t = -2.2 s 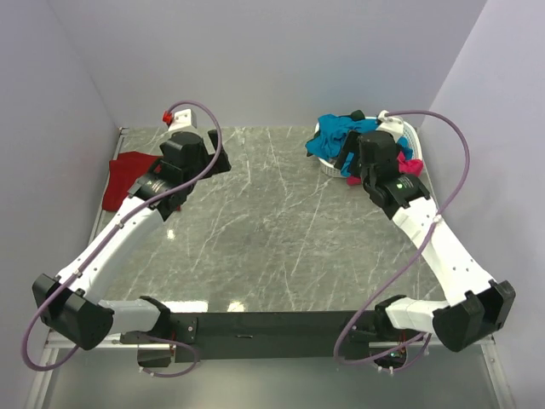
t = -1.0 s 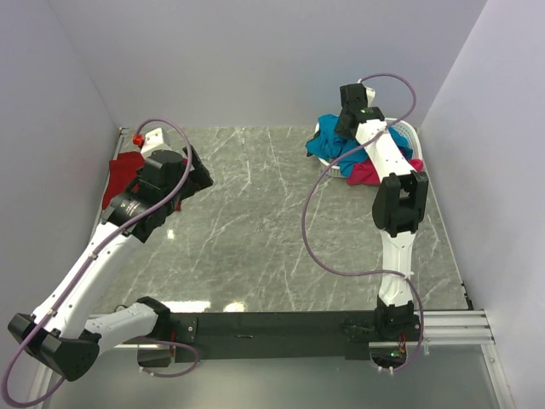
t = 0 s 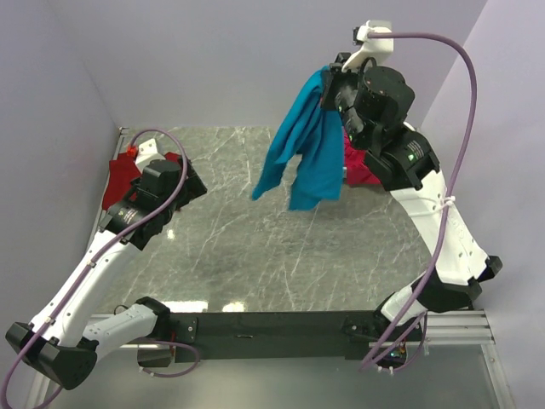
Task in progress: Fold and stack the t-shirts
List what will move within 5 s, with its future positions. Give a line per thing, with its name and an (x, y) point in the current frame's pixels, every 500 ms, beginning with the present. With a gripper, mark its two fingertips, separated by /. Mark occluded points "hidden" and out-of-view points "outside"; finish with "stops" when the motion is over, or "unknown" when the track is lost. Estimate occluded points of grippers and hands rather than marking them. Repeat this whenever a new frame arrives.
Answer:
teal t-shirt: (308, 145) (292, 223) (292, 226) (292, 226) (292, 226) (287, 224) (277, 222) (271, 225) stops
robot's left gripper: (170, 194)/(199, 180) (169, 203)/(198, 190) (219, 224)/(247, 221) (253, 232)/(277, 233) (265, 238)/(283, 239) (250, 224)/(250, 224) (205, 175)/(205, 175) (175, 182)/(183, 181) (168, 232)/(191, 223) (178, 234)/(193, 226) (186, 232)/(189, 230)
robot's right gripper: (326, 69)/(326, 69) (302, 164)/(322, 164) (302, 225)/(319, 225) (292, 214)/(308, 217) (290, 216)/(304, 219) (307, 212)/(307, 212) (342, 186)/(342, 186) (347, 196)/(353, 197) (330, 208)/(346, 211) (310, 228)/(325, 229) (307, 237)/(322, 238)

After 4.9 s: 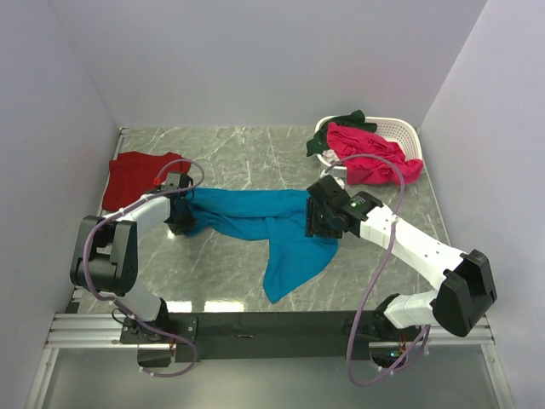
teal t-shirt: (271, 228) (271, 228) (268, 228) (267, 228) (267, 228) (266, 218) (265, 185) (254, 168) (287, 206) (270, 217) (274, 175)
robot's left gripper: (185, 232)/(190, 230) (182, 232)/(182, 232) (165, 226)/(165, 226) (162, 225)/(162, 225) (162, 225)/(162, 225) (163, 214)/(163, 214) (141, 153)/(141, 153) (109, 125)/(109, 125) (84, 125)/(84, 125) (143, 125)/(143, 125) (144, 64)/(144, 64)
robot's right gripper: (307, 234)/(322, 235) (294, 268)/(308, 263) (270, 296)/(281, 286) (269, 306)/(279, 295) (272, 299)/(278, 293) (295, 250)/(295, 250) (340, 140)/(340, 140) (417, 128)/(417, 128) (508, 118)/(508, 118) (387, 100)/(387, 100) (367, 58)/(367, 58)

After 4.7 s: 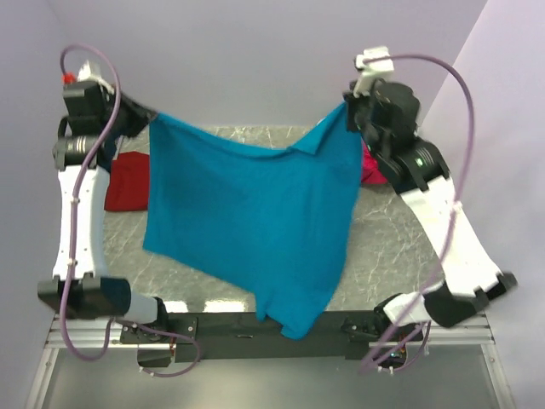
teal t-shirt: (260, 215) (284, 148) (314, 169) (308, 232) (274, 252) (263, 251) (263, 251) (265, 248) (268, 245) (269, 241) (270, 237)
robot's left gripper: (155, 111)/(155, 111) (139, 65)/(139, 65) (109, 106)/(109, 106) (120, 130)/(120, 130) (167, 173)/(177, 165) (157, 156)/(180, 138) (195, 206)/(218, 192) (202, 216)/(224, 202) (209, 206)/(230, 193) (214, 194)/(234, 181) (174, 242)/(192, 218)
robot's right gripper: (353, 98)/(353, 98) (396, 57)/(396, 57) (509, 105)/(509, 105) (506, 106)/(506, 106) (325, 114)/(335, 111) (320, 136)/(341, 134) (312, 201)/(327, 201) (310, 215)/(321, 216) (322, 211)/(333, 213) (326, 200)/(337, 202) (324, 177)/(337, 180)

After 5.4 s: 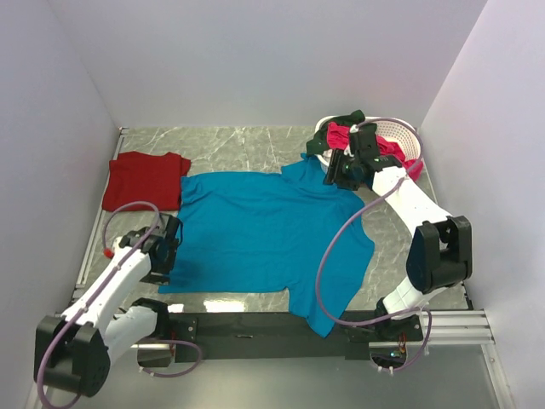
robot's left gripper: (166, 277)/(171, 252) (166, 290)/(168, 265) (169, 290)/(169, 268) (174, 293)/(173, 272) (173, 292)/(173, 280) (172, 281)/(172, 281) (168, 285)/(169, 272) (170, 292)/(171, 274) (173, 294)/(174, 278) (175, 281)/(175, 280) (170, 277)/(170, 277)
robot's right gripper: (325, 182)/(337, 185) (325, 188)/(338, 191) (325, 189)/(338, 192) (324, 192)/(336, 196) (322, 191)/(335, 195) (318, 198)/(331, 201) (305, 210)/(318, 212) (304, 209)/(317, 211) (304, 210)/(317, 211) (303, 209)/(317, 211) (297, 250)/(311, 248)

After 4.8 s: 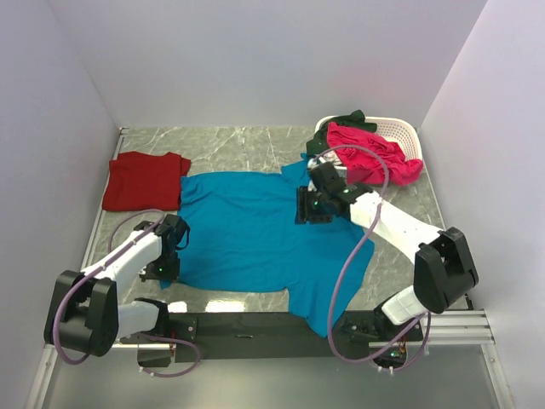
teal t-shirt: (270, 237) (272, 235) (272, 235) (272, 235) (272, 235) (272, 235) (272, 234) (273, 234) (274, 233) (274, 226) (274, 222)
robot's left gripper: (173, 280)/(173, 280) (170, 268)/(170, 268) (171, 264)/(171, 264) (172, 268)/(172, 268) (171, 268)/(171, 268) (170, 270)/(170, 270) (171, 271)/(171, 271) (167, 264)/(167, 264) (180, 241)/(180, 241) (183, 220)/(183, 220) (188, 221)/(188, 221)
robot's right gripper: (296, 222)/(309, 221) (308, 282)/(323, 281) (318, 319)/(333, 316) (316, 330)/(331, 326) (314, 333)/(329, 329) (326, 330)/(326, 330) (333, 331)/(333, 331) (339, 332)/(339, 332) (326, 272)/(326, 272) (322, 238)/(322, 238) (326, 224)/(326, 224)

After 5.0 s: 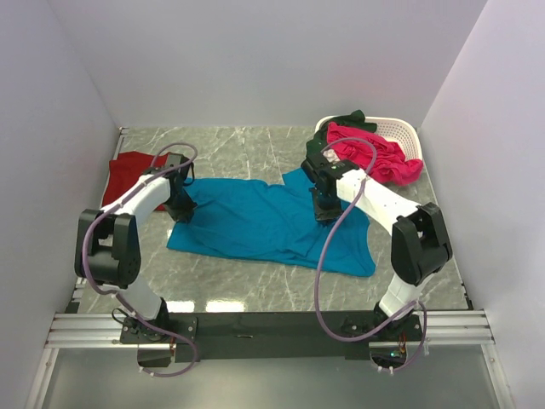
robot's left gripper: (188, 221)/(188, 221) (187, 220)/(187, 220) (188, 220)/(188, 220) (175, 220)/(198, 207) (169, 241)/(190, 229) (169, 242)/(188, 231) (172, 243)/(189, 232) (175, 242)/(189, 234) (176, 242)/(188, 235) stops
robot's right gripper: (326, 224)/(326, 224) (332, 219)/(332, 219) (334, 215)/(334, 215) (335, 208)/(344, 208) (347, 232)/(361, 234) (351, 249)/(364, 252) (349, 248)/(360, 250) (353, 250)/(353, 250) (358, 251)/(359, 251) (358, 258)/(359, 258) (356, 259)/(360, 260)

